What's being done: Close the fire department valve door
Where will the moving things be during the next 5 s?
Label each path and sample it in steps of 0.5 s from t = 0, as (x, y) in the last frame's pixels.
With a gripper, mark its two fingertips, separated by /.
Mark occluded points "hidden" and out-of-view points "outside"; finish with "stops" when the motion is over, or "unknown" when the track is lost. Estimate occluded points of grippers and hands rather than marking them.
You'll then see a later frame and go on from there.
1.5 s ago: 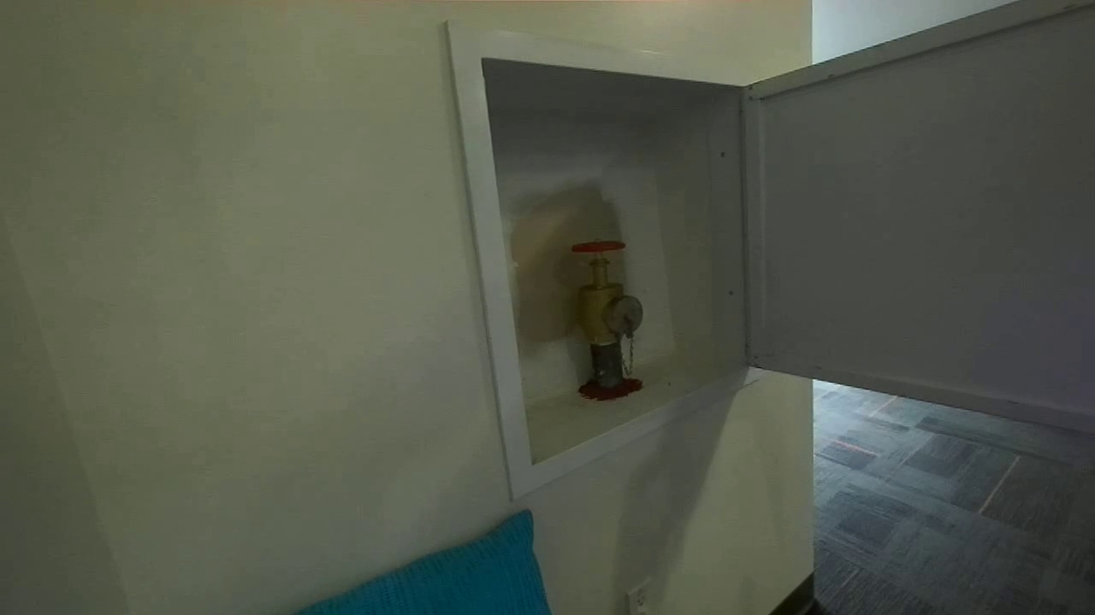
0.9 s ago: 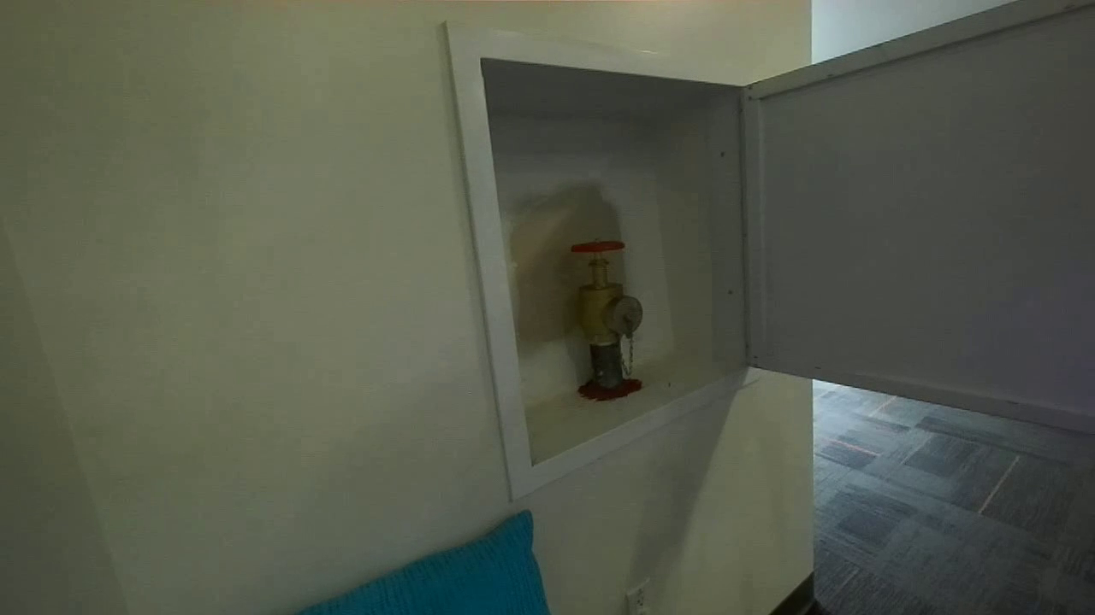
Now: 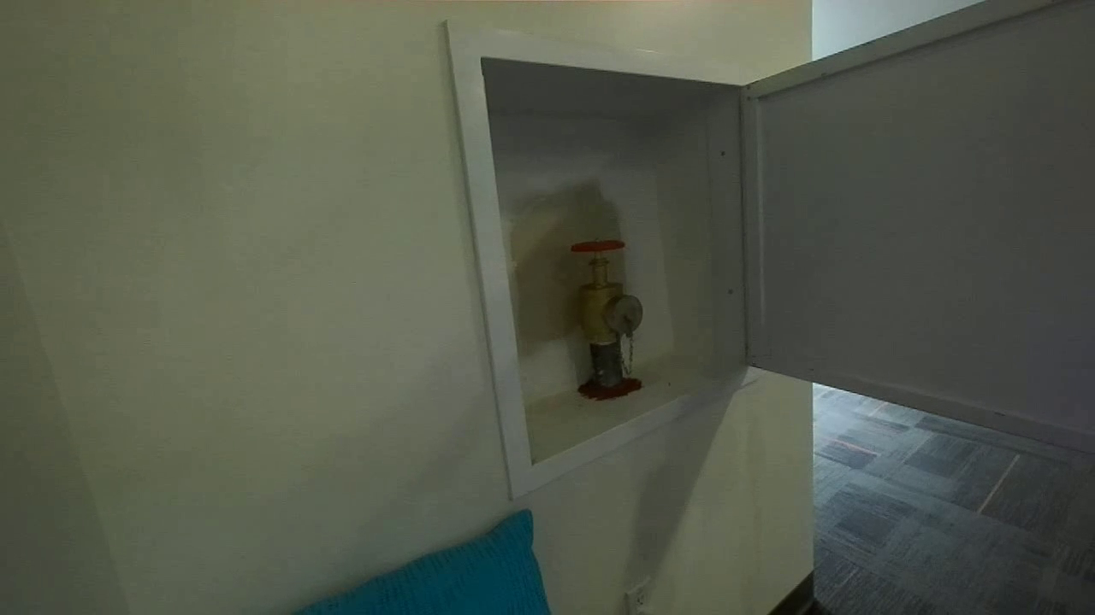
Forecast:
white fire department valve door: (944, 227) (943, 230) (939, 234) (937, 237) (924, 240) (868, 244) (788, 247) (749, 249) (734, 249) (701, 247) (664, 244)
gripper: outside outside outside outside (1043, 246)/(1043, 245) (924, 245)/(924, 245) (799, 266)/(799, 266) (755, 254)/(755, 255) (748, 255)/(749, 255) (701, 253)/(701, 253) (649, 239)/(648, 239)

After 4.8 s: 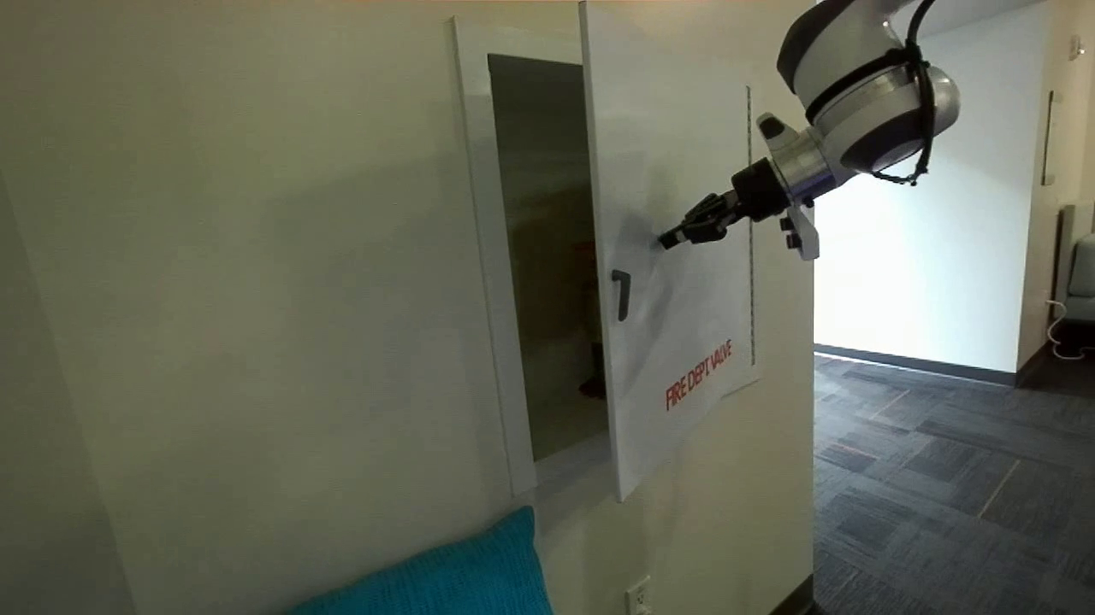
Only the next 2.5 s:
white fire department valve door: (671, 244) (653, 242) (637, 241) (628, 243) (633, 242) (642, 241)
gripper: (663, 246)/(663, 246) (637, 233)/(637, 233) (617, 240)/(617, 240) (602, 247)/(602, 247) (606, 236)/(606, 236) (657, 232)/(657, 233)

